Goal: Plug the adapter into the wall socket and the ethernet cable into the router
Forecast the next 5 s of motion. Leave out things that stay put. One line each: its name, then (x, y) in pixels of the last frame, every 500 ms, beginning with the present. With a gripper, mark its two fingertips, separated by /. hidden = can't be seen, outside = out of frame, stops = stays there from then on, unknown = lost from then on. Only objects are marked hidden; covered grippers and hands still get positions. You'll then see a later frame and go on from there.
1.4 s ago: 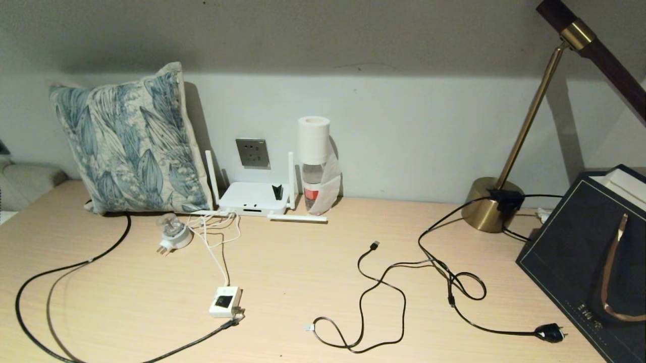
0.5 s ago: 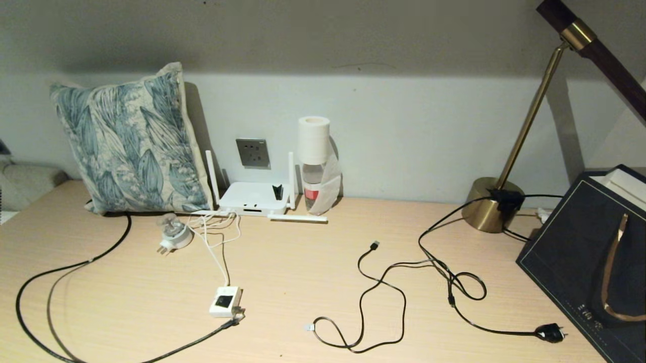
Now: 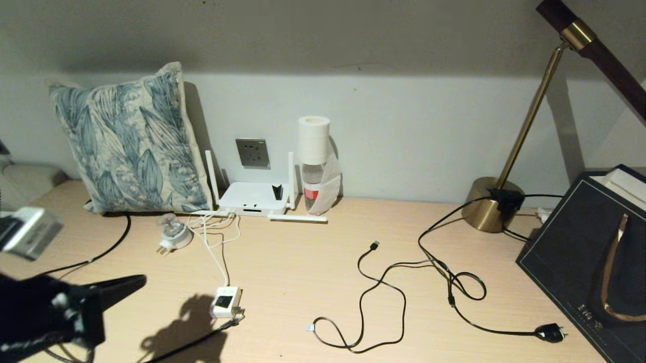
black robot gripper: (144, 276)/(146, 281) (175, 261)/(181, 277) (206, 245)/(215, 273) (226, 235)/(231, 275) (217, 243)/(204, 291) (223, 245)/(200, 293) (235, 257)/(211, 302) (239, 263)/(209, 306) (232, 274)/(204, 320) (231, 281)/(203, 328) (226, 286)/(194, 336)

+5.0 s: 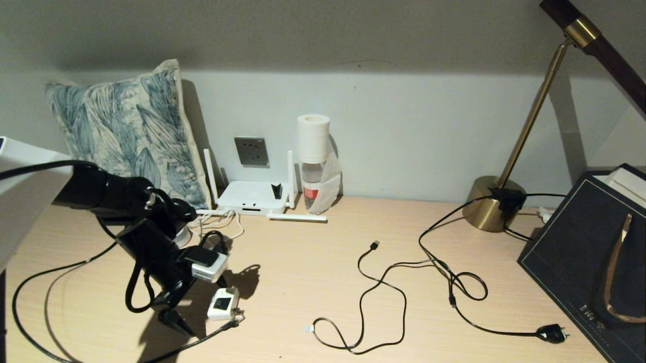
white power adapter: (223, 304) (223, 304) (224, 304) (224, 304) (224, 304) (225, 302) (224, 303) (221, 296) (220, 280) (221, 272) (219, 282)
black robot gripper: (226, 286)/(194, 336) (226, 287)/(199, 336) (226, 287)/(205, 336) (226, 287)/(210, 336) (227, 287)/(215, 332) (226, 286)/(219, 325) (224, 288)/(220, 322) (220, 282)/(221, 313) (212, 275)/(229, 288) (203, 281)/(242, 266) (201, 294)/(240, 270)

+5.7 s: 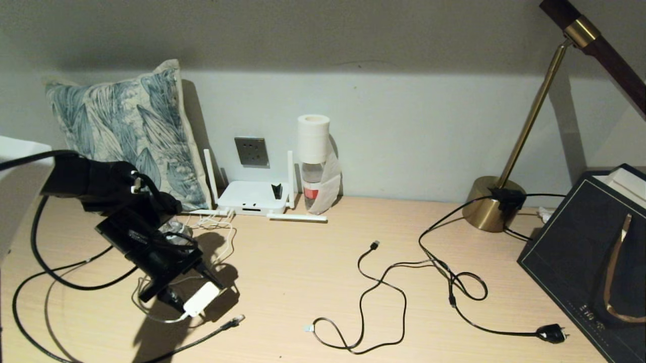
white power adapter: (202, 299) (195, 308) (191, 307) (194, 313) (198, 321) stops
black robot gripper: (186, 312)/(222, 287) (177, 319)/(215, 297) (172, 319)/(211, 298) (173, 321)/(212, 294) (167, 316)/(208, 284) (153, 299)/(198, 271) (158, 316)/(203, 302) (171, 310)/(210, 308) (182, 290)/(216, 297) (188, 274)/(219, 288) (185, 292)/(219, 315)

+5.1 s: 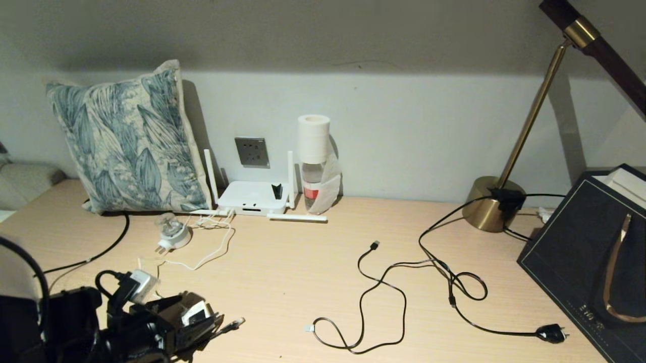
white power adapter: (197, 319) (200, 318) (199, 318) (199, 318) (200, 311) (204, 295) (207, 280) (216, 261) (225, 261) (221, 274) (215, 274)
black robot gripper: (184, 296)/(219, 323) (186, 305)/(216, 329) (186, 303)/(216, 329) (186, 302)/(215, 328) (188, 299)/(215, 320) (192, 287)/(217, 300) (196, 275)/(219, 281) (203, 263)/(227, 255) (210, 272)/(237, 248) (207, 288)/(235, 259) (202, 288)/(228, 258)

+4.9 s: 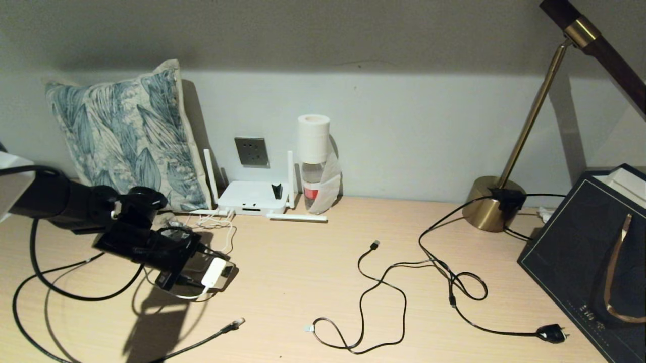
black robot gripper: (203, 287)/(230, 258) (202, 289)/(227, 259) (200, 293)/(223, 252) (191, 278)/(218, 238) (180, 255)/(213, 221) (183, 244)/(211, 232) (189, 237)/(209, 253) (196, 231)/(209, 274) (204, 243)/(219, 284) (212, 254)/(229, 294) (215, 259)/(231, 295)

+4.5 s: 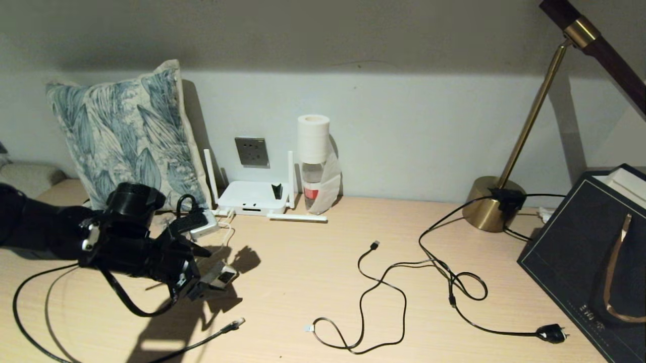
white power adapter: (219, 276) (220, 276) (220, 276) (221, 275) (221, 273) (226, 240) (231, 206) (231, 193) (227, 188) (227, 183) (233, 176)
black robot gripper: (212, 254)/(229, 293) (214, 259)/(231, 295) (217, 262)/(231, 293) (218, 264)/(230, 285) (220, 264)/(228, 279) (225, 232)/(235, 241) (229, 199)/(241, 203) (226, 188)/(240, 189) (222, 185)/(237, 185) (220, 181)/(237, 179) (225, 175)/(243, 172)

